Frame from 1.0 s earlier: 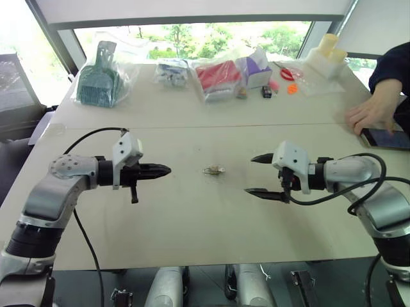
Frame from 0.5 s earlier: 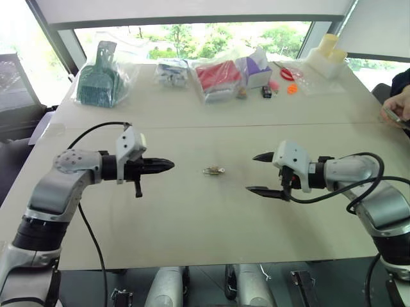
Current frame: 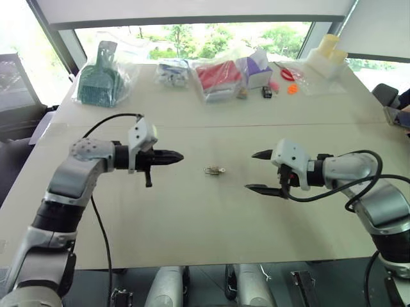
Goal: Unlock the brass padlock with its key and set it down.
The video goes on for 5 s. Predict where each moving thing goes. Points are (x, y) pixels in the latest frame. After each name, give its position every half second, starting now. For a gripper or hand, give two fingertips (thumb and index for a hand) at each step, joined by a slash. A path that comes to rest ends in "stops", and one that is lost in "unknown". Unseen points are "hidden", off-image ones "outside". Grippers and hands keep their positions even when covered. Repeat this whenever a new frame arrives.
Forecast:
brass padlock: (212, 171) (213, 171) (214, 171) (213, 171) (213, 161) (214, 153) (213, 153) (211, 152) stops
small silver key: (222, 170) (224, 170) (225, 170) (224, 171) (223, 161) (225, 153) (224, 154) (222, 153) (222, 152) hidden hidden
left gripper: (184, 156)/(184, 158) (215, 157)/(217, 180) (218, 159)/(220, 182) (217, 165)/(221, 175) (216, 157)/(219, 165) (218, 149)/(219, 158) (217, 149)/(217, 158) (215, 148)/(215, 158) (214, 147)/(214, 157) (211, 139)/(211, 156) (208, 133)/(208, 155)
right gripper: (251, 156)/(244, 186) (258, 162)/(249, 191) (259, 159)/(248, 188) (251, 150)/(241, 180) (238, 142)/(230, 167) (227, 141)/(223, 159) (222, 149)/(221, 156) (216, 146)/(217, 158) (210, 141)/(212, 160) (209, 148)/(211, 154) (209, 148)/(211, 154)
human hand: (403, 111)/(406, 131) outside outside outside outside outside outside outside (404, 113)/(406, 127) (403, 113)/(405, 125) (402, 110)/(400, 122)

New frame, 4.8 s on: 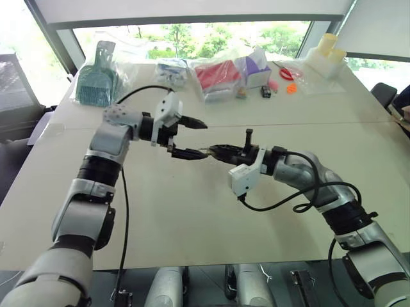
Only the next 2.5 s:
brass padlock: (208, 152) (208, 152) (208, 152) (208, 151) (209, 160) (211, 170)
left gripper: (208, 127)/(208, 156) (208, 141)/(208, 154) (207, 151)/(207, 153) (204, 151)/(204, 153) (194, 155)/(194, 158) (186, 163)/(186, 165)
right gripper: (209, 148)/(211, 154) (209, 148)/(211, 155) (209, 148)/(211, 155) (208, 147)/(210, 154) (209, 157)/(211, 164) (211, 169)/(213, 175)

